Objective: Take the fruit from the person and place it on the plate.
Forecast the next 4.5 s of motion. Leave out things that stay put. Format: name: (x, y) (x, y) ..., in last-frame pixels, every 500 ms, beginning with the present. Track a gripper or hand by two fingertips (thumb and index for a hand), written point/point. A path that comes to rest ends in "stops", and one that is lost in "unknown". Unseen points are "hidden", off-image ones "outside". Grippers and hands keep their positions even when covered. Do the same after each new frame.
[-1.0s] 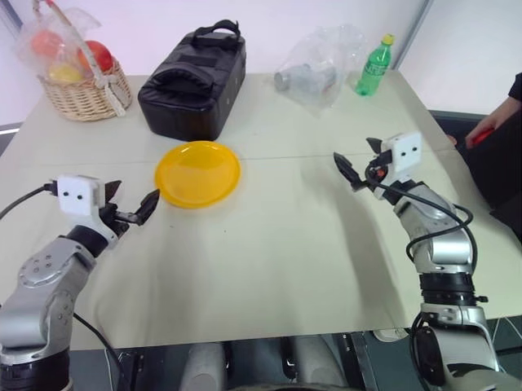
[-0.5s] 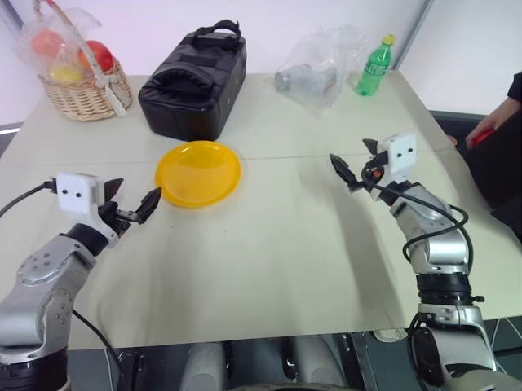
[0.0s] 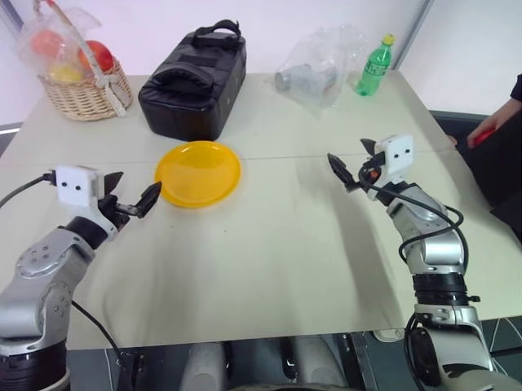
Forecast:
red-yellow pomegranate: (487, 140) (480, 115) (287, 95) (286, 108) (291, 103) (303, 103) (311, 107) (239, 134) (197, 173) (201, 170)
left gripper: (124, 172)/(162, 182) (123, 169)/(161, 179) (122, 167)/(161, 177) (123, 164)/(162, 174) (147, 143)/(177, 173) (155, 156)/(184, 180) (149, 162)/(179, 186) (100, 163)/(139, 178) (109, 185)/(147, 200) (129, 170)/(165, 186)
right gripper: (328, 153)/(360, 138) (327, 154)/(359, 140) (325, 155)/(356, 141) (324, 155)/(356, 140) (321, 155)/(353, 139) (290, 118)/(325, 102) (288, 107)/(325, 95) (218, 136)/(251, 121) (178, 181)/(208, 160) (184, 158)/(210, 134)
person's hand: (471, 147)/(468, 139) (493, 110)/(458, 125) (294, 73)/(254, 91) (292, 88)/(253, 105) (299, 82)/(255, 101) (310, 84)/(263, 107) (316, 86)/(268, 113) (413, 144)/(421, 148) (462, 159)/(469, 162) (462, 158)/(468, 162)

